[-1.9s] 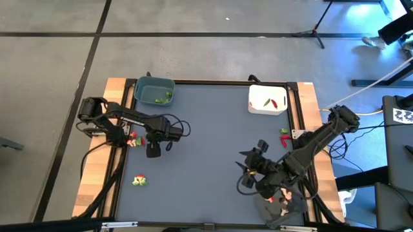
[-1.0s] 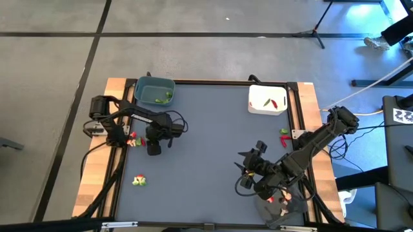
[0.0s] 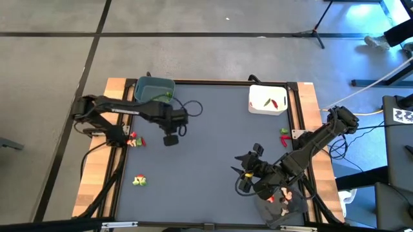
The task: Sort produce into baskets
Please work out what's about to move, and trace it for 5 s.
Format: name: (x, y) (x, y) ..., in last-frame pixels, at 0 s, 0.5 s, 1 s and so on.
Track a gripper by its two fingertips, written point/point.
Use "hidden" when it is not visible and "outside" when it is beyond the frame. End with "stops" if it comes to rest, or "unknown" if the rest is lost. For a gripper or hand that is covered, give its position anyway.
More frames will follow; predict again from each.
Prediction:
robot's left gripper: (174, 128)/(174, 129) (165, 103)/(166, 104) (155, 90)/(156, 90) (155, 90)/(156, 91) (155, 90)/(156, 91) (157, 91)/(158, 92) (181, 92)/(181, 93) (199, 103)/(199, 104) (210, 131)/(209, 133) (209, 142)/(209, 143) (210, 146)/(210, 147)
robot's right gripper: (232, 167)/(235, 159) (230, 166)/(233, 158) (229, 167)/(233, 158) (229, 167)/(233, 158) (229, 167)/(233, 158) (229, 167)/(233, 158) (229, 167)/(233, 158) (229, 166)/(233, 157) (226, 155)/(230, 147) (218, 148)/(220, 138) (207, 152)/(208, 141)

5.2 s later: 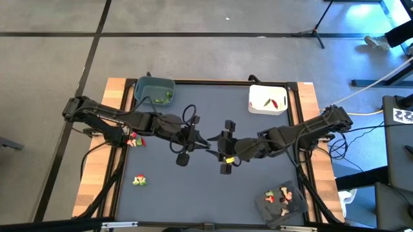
green chili pepper: (209, 146) (209, 146) hidden hidden hidden hidden hidden hidden (261, 104) stops
robot's left gripper: (210, 146)/(209, 148) (210, 146)/(209, 148) (211, 141)/(209, 149) (210, 145)/(209, 153) (213, 149)/(211, 156) (212, 149)/(211, 157) (212, 149)/(211, 157) (212, 149)/(211, 157) (204, 149)/(203, 157) (165, 144)/(164, 151) (149, 142)/(147, 148)
robot's right gripper: (207, 151)/(208, 141) (208, 147)/(208, 146) (216, 139)/(216, 138) (245, 121)/(246, 120) (258, 100)/(259, 100) (261, 88)/(262, 88) (259, 95)/(260, 95) (249, 103)/(254, 99) (229, 120)/(233, 114) (222, 127)/(225, 120) (222, 126)/(225, 119)

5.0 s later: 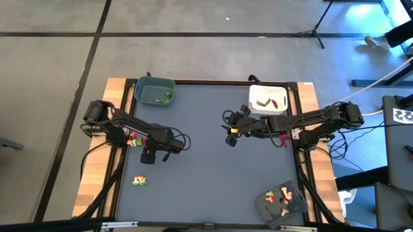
red chili pepper: (143, 141) (143, 141) (143, 142) hidden hidden hidden hidden (212, 139) (215, 133) (219, 125) hidden
robot's left gripper: (149, 142)/(147, 148) (146, 142)/(144, 148) (149, 143)/(149, 144) (165, 141)/(165, 142) (190, 140)/(189, 141) (203, 140)/(203, 141) (208, 138)/(207, 139) (207, 137)/(207, 139) (199, 136)/(199, 144) (191, 141)/(192, 149) (192, 142)/(194, 149)
robot's right gripper: (222, 126)/(225, 119) (222, 126)/(225, 120) (221, 126)/(225, 119) (221, 127)/(225, 120) (216, 130)/(219, 123) (206, 142)/(206, 134) (204, 145)/(204, 138) (204, 140)/(204, 138) (204, 139)/(204, 138) (212, 129)/(213, 128) (248, 107)/(248, 106)

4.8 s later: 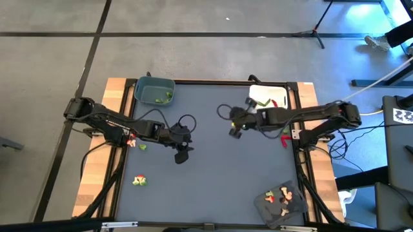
robot's right gripper: (232, 115)/(233, 114) (258, 101)/(259, 100) (263, 97)/(265, 96) (266, 105)/(271, 101) (271, 122)/(275, 118) (274, 137)/(279, 133) (280, 143)/(284, 139) (283, 144)/(284, 144) (276, 140)/(277, 139) (270, 124)/(271, 123) (267, 104)/(268, 103)

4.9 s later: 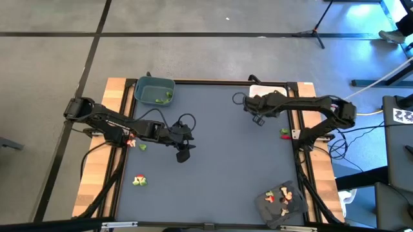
red chili pepper: (286, 137) (286, 137) (286, 137) (286, 137) (286, 137) (286, 137) (289, 140) (290, 143) stops
robot's right gripper: (267, 108)/(268, 107) (267, 102)/(271, 98) (270, 114)/(275, 108) (271, 130)/(275, 122) (280, 139)/(282, 133) (280, 140)/(281, 136) (286, 141)/(287, 138) (286, 141)/(286, 140) (278, 138)/(278, 138) (282, 136)/(285, 130) (281, 134)/(285, 127)

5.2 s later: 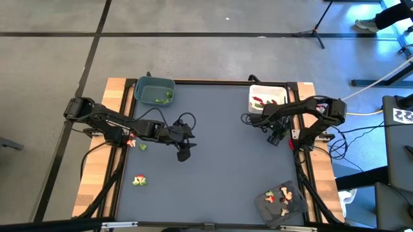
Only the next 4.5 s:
green broccoli floret: hidden hidden hidden hidden hidden (211, 141) (209, 143) (208, 143) (203, 141) (186, 125)
robot's left gripper: (195, 138)/(196, 145) (195, 138)/(196, 145) (195, 137)/(197, 145) (197, 137)/(198, 144) (199, 139)/(200, 146) (205, 138)/(205, 146) (206, 138)/(207, 146) (207, 143)/(207, 146) (204, 143)/(204, 145) (188, 126)/(189, 128)
robot's right gripper: (283, 136)/(287, 130) (284, 134)/(284, 133) (272, 134)/(272, 134) (241, 140)/(241, 140) (217, 144)/(217, 144) (210, 145)/(210, 145) (208, 146)/(208, 146) (206, 145)/(206, 145) (210, 151)/(210, 146) (217, 147)/(218, 141)

